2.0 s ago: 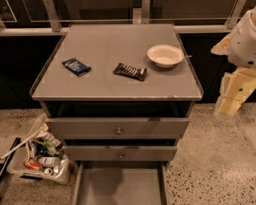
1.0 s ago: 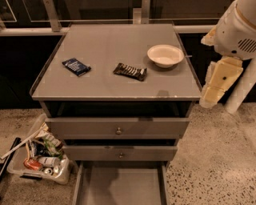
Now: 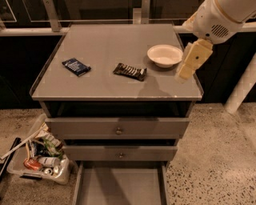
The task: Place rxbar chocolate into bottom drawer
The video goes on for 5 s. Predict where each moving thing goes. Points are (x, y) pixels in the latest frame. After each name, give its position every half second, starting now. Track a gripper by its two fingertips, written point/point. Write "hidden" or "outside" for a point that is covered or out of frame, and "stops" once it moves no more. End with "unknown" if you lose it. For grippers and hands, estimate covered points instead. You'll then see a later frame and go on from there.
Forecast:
robot gripper: (180, 80)/(183, 26) (166, 75)/(170, 26) (153, 72)/(155, 26) (146, 76)/(148, 34) (141, 80)/(143, 43) (137, 85)/(140, 51) (134, 87)/(137, 55) (132, 89)/(135, 58) (130, 90)/(134, 60) (129, 86)/(132, 65) (130, 81)/(131, 69)

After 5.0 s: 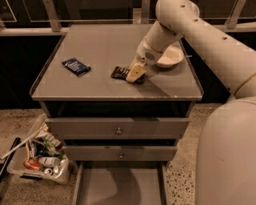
black chocolate rxbar: (128, 75) (128, 75) (128, 75) (132, 79) (138, 83) (145, 92) (152, 109) (156, 122) (159, 135) (156, 140) (151, 146)
robot gripper: (130, 81)/(131, 69) (130, 81)/(131, 70) (130, 81)/(131, 70) (135, 85)/(135, 73) (140, 90)/(140, 76) (148, 103)/(149, 86) (154, 122)/(155, 102) (157, 134)/(158, 116) (160, 146)/(162, 130) (157, 150)/(159, 134) (152, 156)/(154, 141)

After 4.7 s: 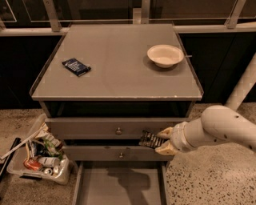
black chocolate rxbar: (155, 141) (149, 149) (146, 157) (145, 164) (146, 167) (145, 167) (142, 169) (140, 172) (137, 176) (135, 179) (133, 180)
robot gripper: (157, 151)/(158, 135) (150, 158)/(151, 143) (146, 166)/(148, 152) (144, 174)/(147, 160) (145, 176)/(148, 162) (145, 175)/(147, 162) (142, 177)/(144, 164) (140, 180)/(142, 167) (137, 184)/(139, 171) (135, 187)/(137, 174) (133, 188)/(135, 176)

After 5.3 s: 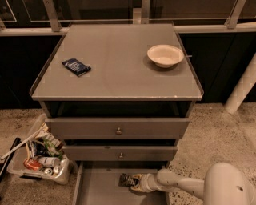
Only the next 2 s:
black chocolate rxbar: (131, 181) (131, 181) (130, 183) (130, 185) (132, 186)
robot gripper: (131, 188)/(133, 176) (131, 188)/(133, 176) (131, 190)/(133, 178) (131, 194)/(133, 177) (133, 202)/(135, 171)

